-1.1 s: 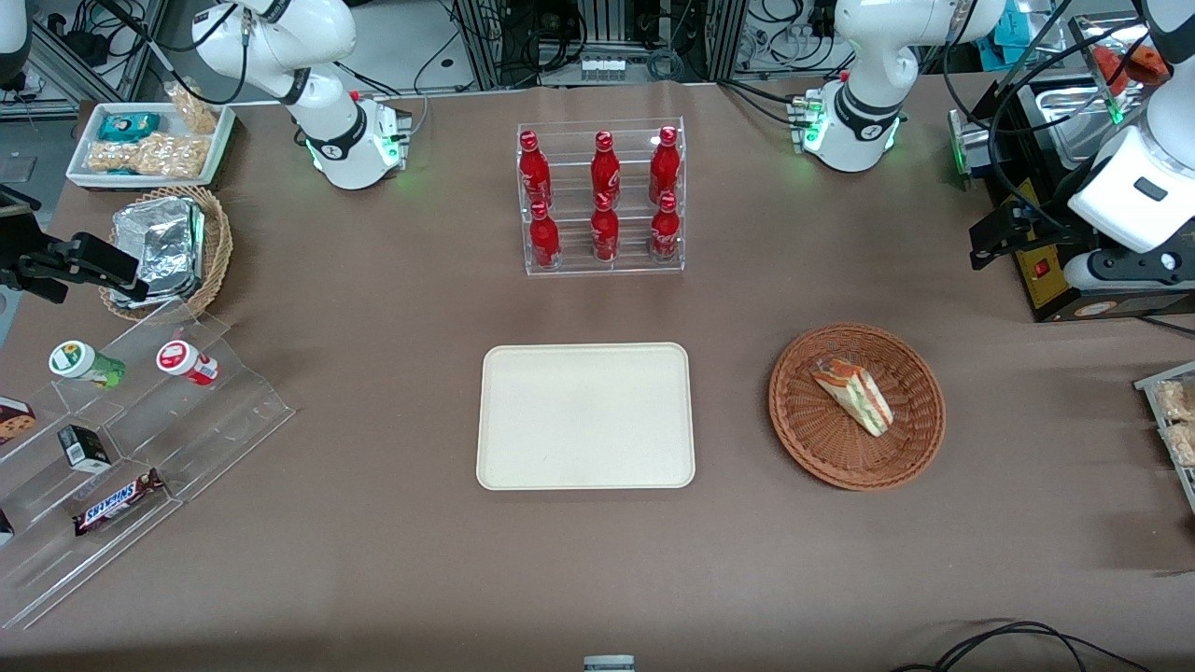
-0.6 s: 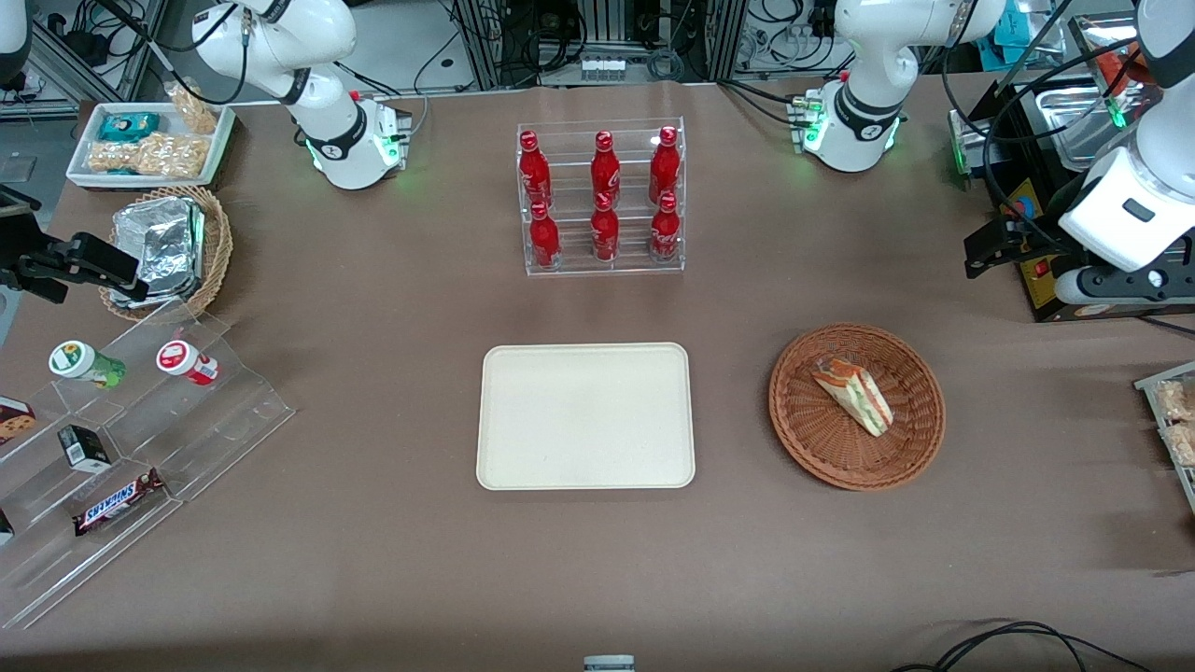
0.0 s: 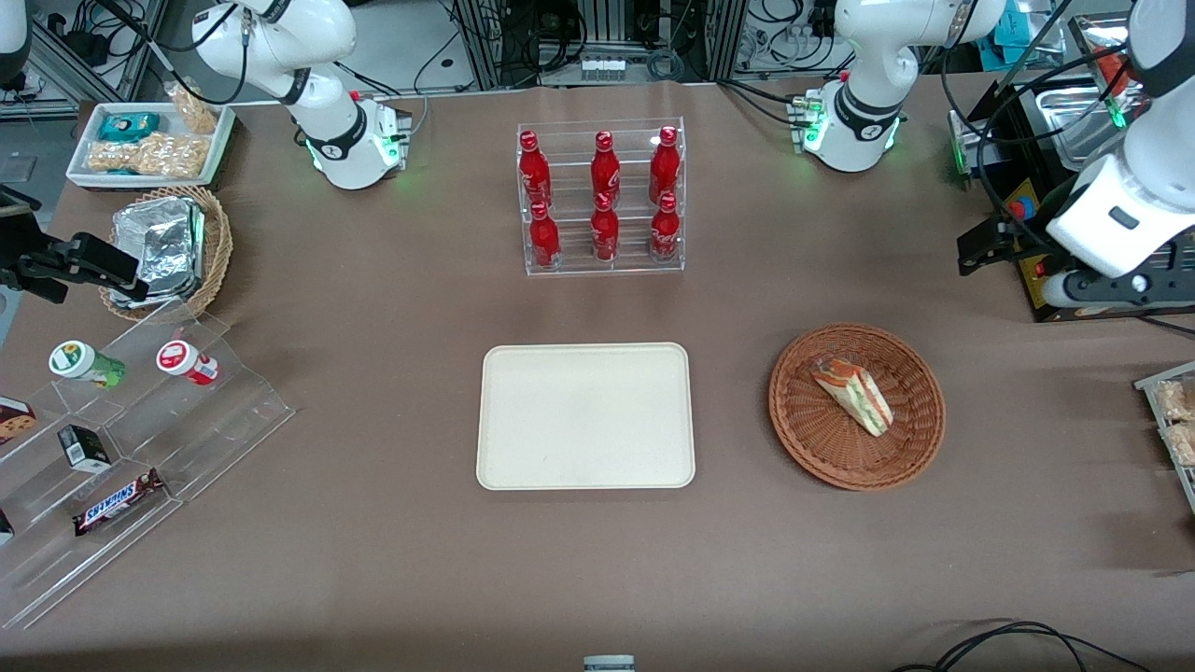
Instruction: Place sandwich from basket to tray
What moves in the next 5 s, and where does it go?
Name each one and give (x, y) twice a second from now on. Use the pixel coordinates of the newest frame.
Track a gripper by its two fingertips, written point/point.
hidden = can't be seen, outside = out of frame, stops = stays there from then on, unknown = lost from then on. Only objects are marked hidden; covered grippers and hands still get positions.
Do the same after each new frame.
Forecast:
wrapped triangular sandwich: (853, 396) (853, 396) (853, 396) (853, 396) (853, 396) (830, 390) (753, 401) (649, 420) (591, 416) stops
gripper: (964, 269)/(1040, 268) (896, 322)/(961, 323) (844, 367)/(899, 355) (845, 401)/(872, 359) (835, 403)/(856, 364) (857, 377)/(865, 366) (754, 389)/(761, 385) (629, 394)/(637, 393) (582, 387)/(589, 387) (581, 390)/(589, 390) (567, 395)/(593, 395)

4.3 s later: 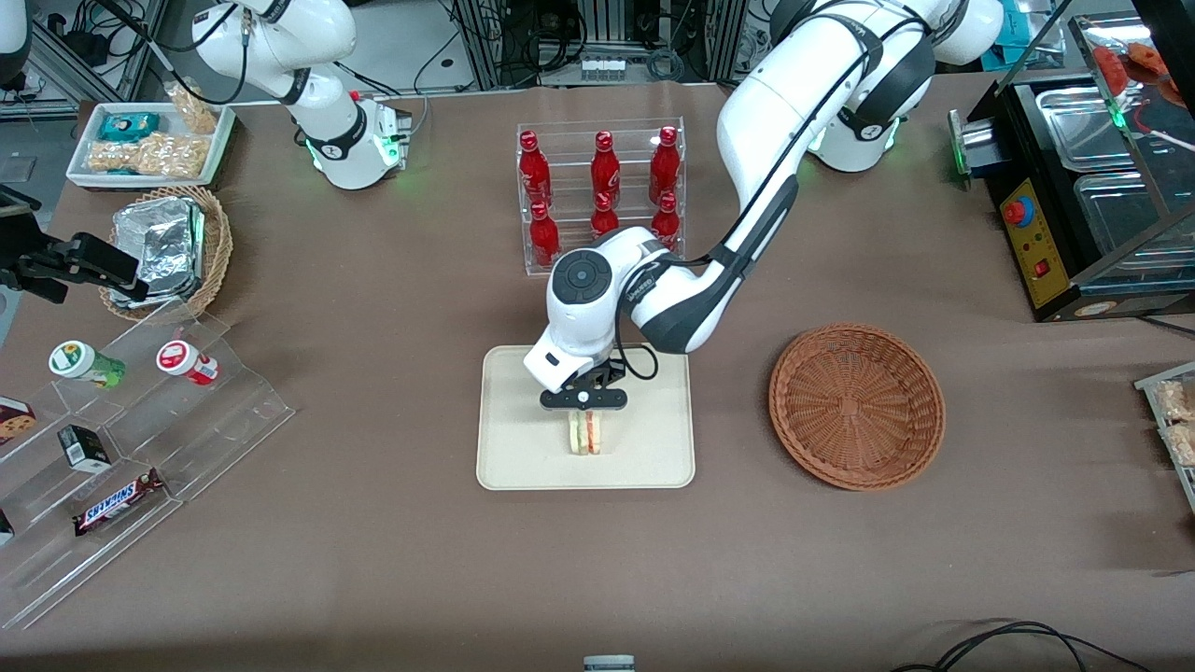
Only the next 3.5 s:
gripper: (581, 389)/(589, 389) (577, 393)/(590, 393) (571, 368)/(624, 364) (657, 342)/(722, 327) (776, 357)/(838, 328) (881, 336)/(945, 305) (938, 282)/(1010, 262) (1009, 254)/(1086, 250)

